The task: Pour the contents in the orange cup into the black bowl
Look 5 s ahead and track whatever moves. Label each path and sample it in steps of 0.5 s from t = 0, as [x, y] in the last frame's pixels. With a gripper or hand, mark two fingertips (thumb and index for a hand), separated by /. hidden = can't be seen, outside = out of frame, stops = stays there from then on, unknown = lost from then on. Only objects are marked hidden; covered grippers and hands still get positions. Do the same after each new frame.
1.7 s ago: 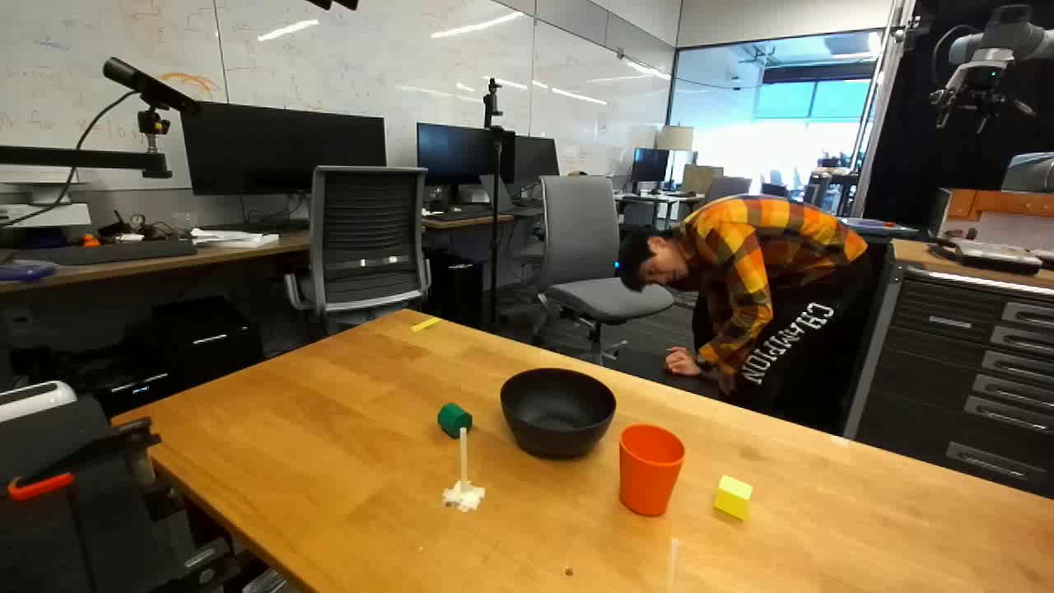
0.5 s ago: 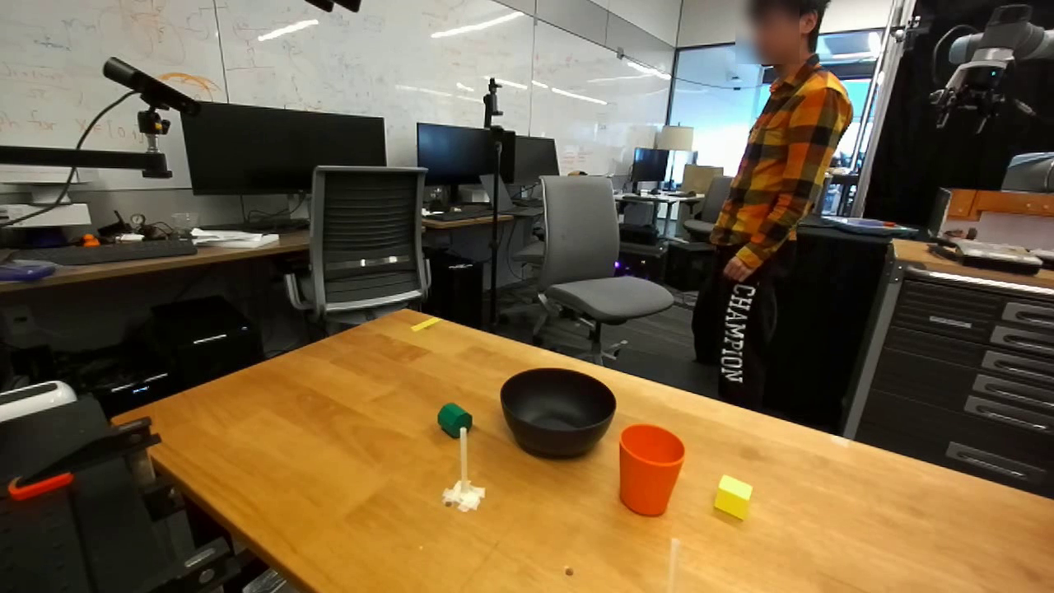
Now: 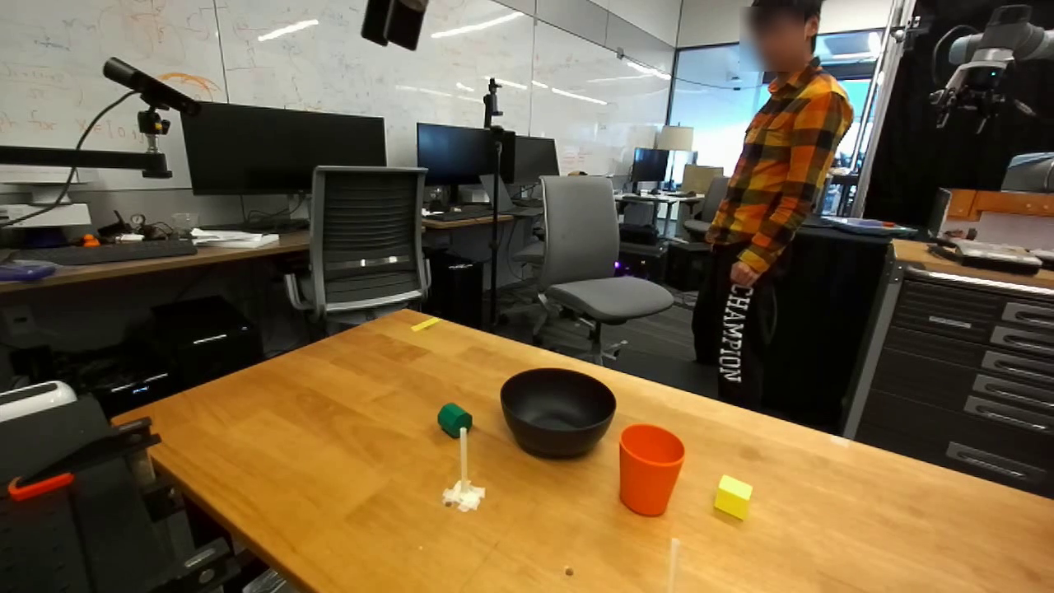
human hand on the right: [731, 275]/[736, 285] [727, 274]/[733, 285] [736, 276]/[742, 285] [678, 275]/[684, 283] [576, 271]/[581, 280] [474, 268]/[477, 276] outside outside outside outside outside
human hand on the left: outside outside [690, 250]/[693, 260] [638, 249]/[641, 259] [550, 248]/[554, 257] [462, 246]/[467, 254] outside outside outside outside outside
gripper: [403, 44]/[378, 43] [542, 128]/[507, 114] [626, 233]/[588, 202] [673, 299]/[637, 257] [682, 363]/[648, 314] [690, 410]/[656, 355] [685, 459]/[652, 400] [681, 481]/[650, 421] [678, 497]/[647, 435] [676, 502]/[648, 446] [664, 492]/[654, 471]

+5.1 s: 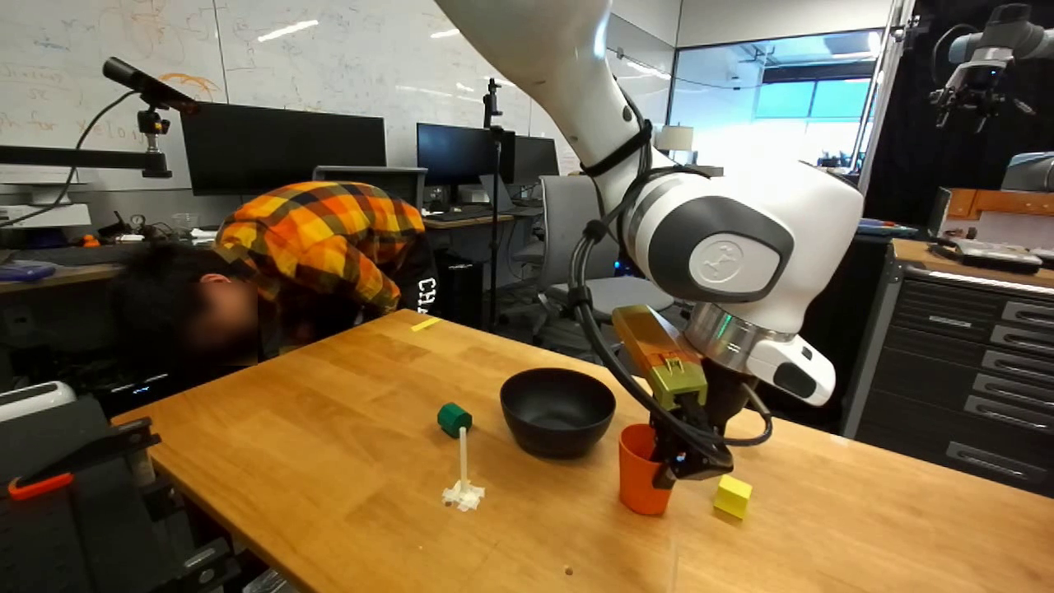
orange cup: [649, 469] [654, 453] [659, 437] [645, 415] [633, 394] [615, 377] [582, 361] [587, 353] [597, 345] [604, 344] [608, 341]
gripper: [662, 490]/[655, 474] [657, 480]/[656, 476] [675, 454]/[674, 451] [646, 425]/[644, 422] [644, 401]/[643, 399] [610, 377]/[608, 375] [575, 366]/[574, 364] [583, 363]/[582, 361] [593, 351]/[592, 350] [600, 348]/[598, 347] [602, 344]/[601, 343]

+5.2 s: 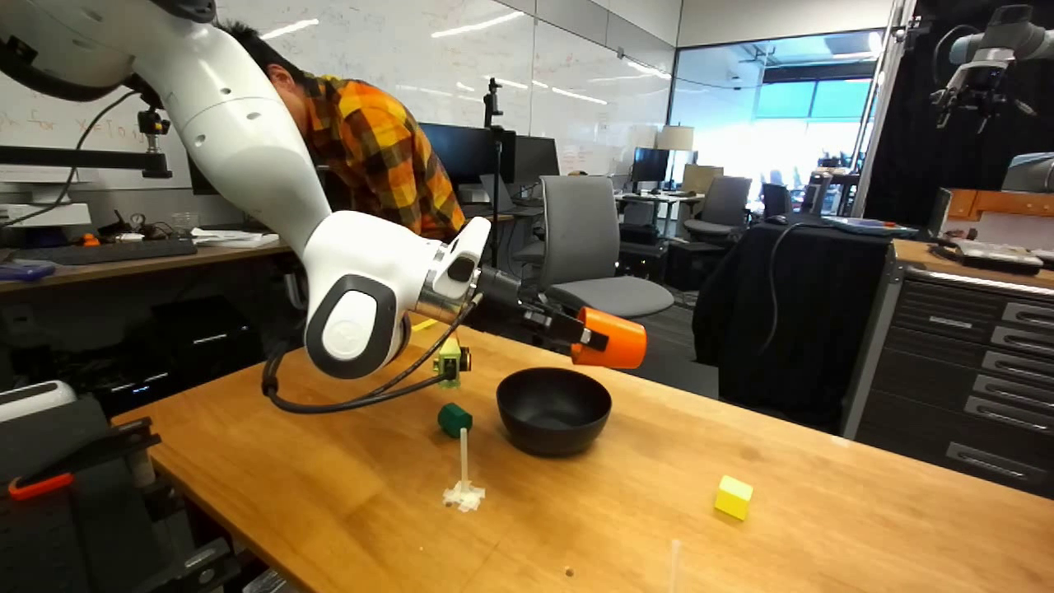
orange cup: [609, 339] [614, 336] [614, 332] [614, 326] [614, 314] [613, 303] [614, 295] [617, 293] [621, 290] [621, 304] [620, 319]
gripper: [604, 342]/[602, 342] [608, 337]/[606, 337] [609, 331]/[608, 331] [608, 326]/[607, 326] [607, 310]/[606, 310] [607, 299]/[605, 300] [607, 288]/[605, 289] [615, 286]/[614, 287] [615, 285]/[614, 286] [614, 289]/[613, 290] [612, 318]/[611, 318]

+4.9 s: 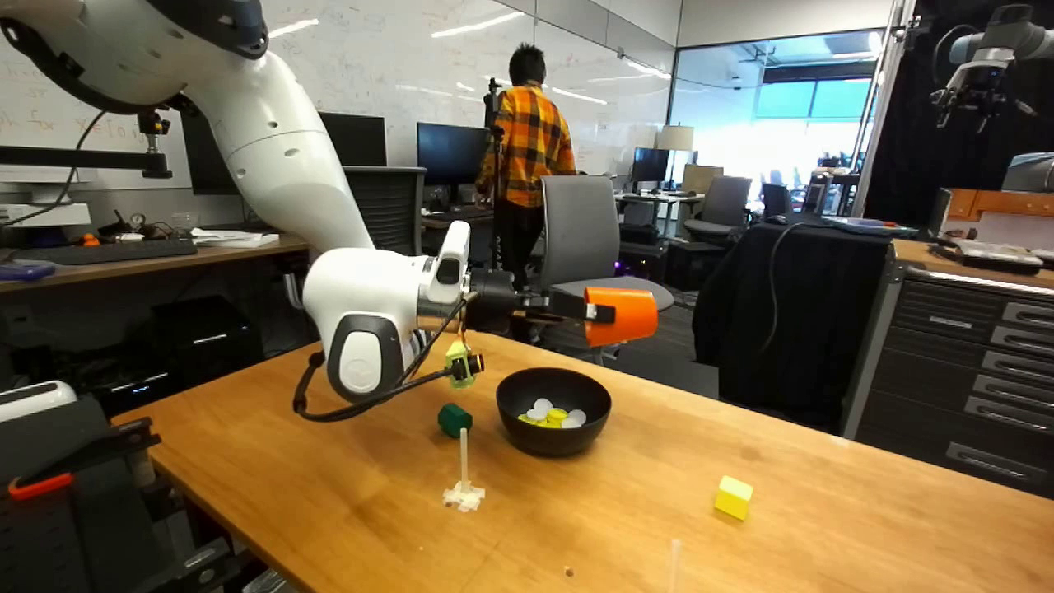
orange cup: [621, 316] [620, 338] [640, 336] [665, 309] [658, 295] [642, 290] [597, 312] [581, 318] [565, 360] [549, 405] [543, 442]
gripper: [612, 314]/[611, 314] [608, 342]/[607, 342] [638, 346]/[637, 345] [661, 313]/[659, 311] [658, 289]/[656, 287] [642, 303]/[641, 301] [600, 322]/[599, 319] [584, 328]/[583, 326] [577, 355]/[577, 352] [561, 420]/[561, 415] [534, 463]/[534, 458]

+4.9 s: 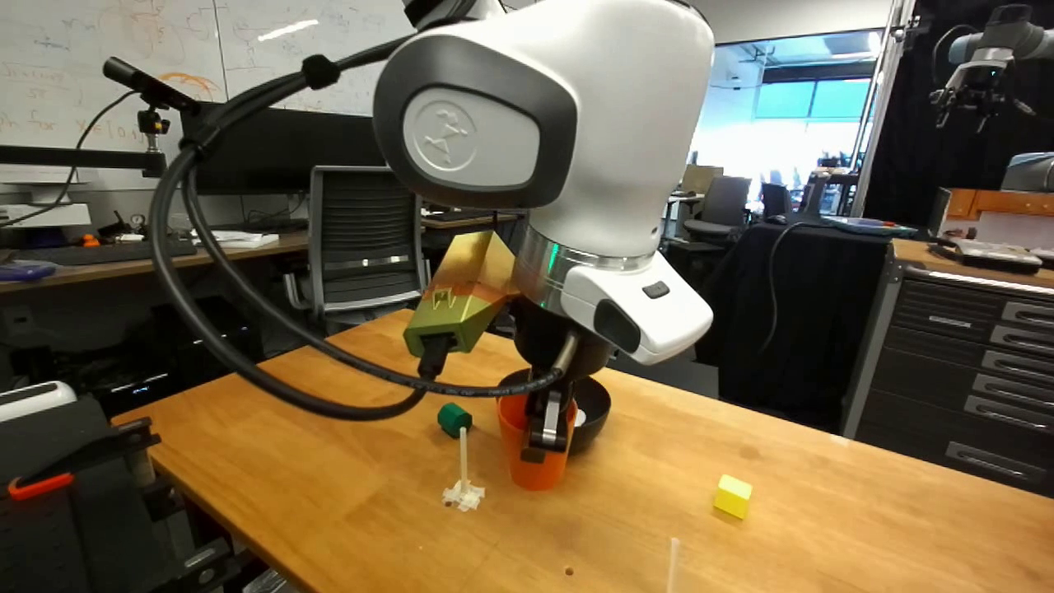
orange cup: [537, 438] [558, 454] [581, 473] [589, 491] [606, 511] stops
gripper: [532, 458]/[532, 453] [557, 478]/[557, 472] [581, 497]/[581, 492] [588, 513]/[588, 508] [607, 533]/[607, 528] [612, 539]/[613, 528] [619, 558]/[623, 503] [625, 560]/[629, 486] [633, 526]/[631, 450] [583, 498]/[575, 419] [490, 490]/[473, 401]

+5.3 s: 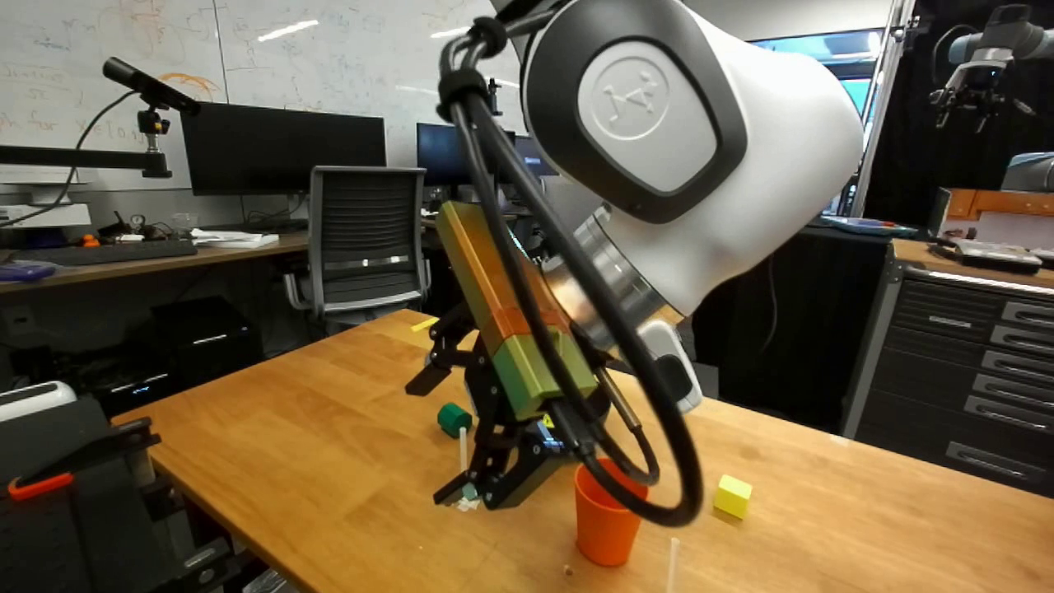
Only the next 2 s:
gripper: [443, 500]/[414, 400] [431, 489]/[390, 389] [467, 424]/[418, 345] stops

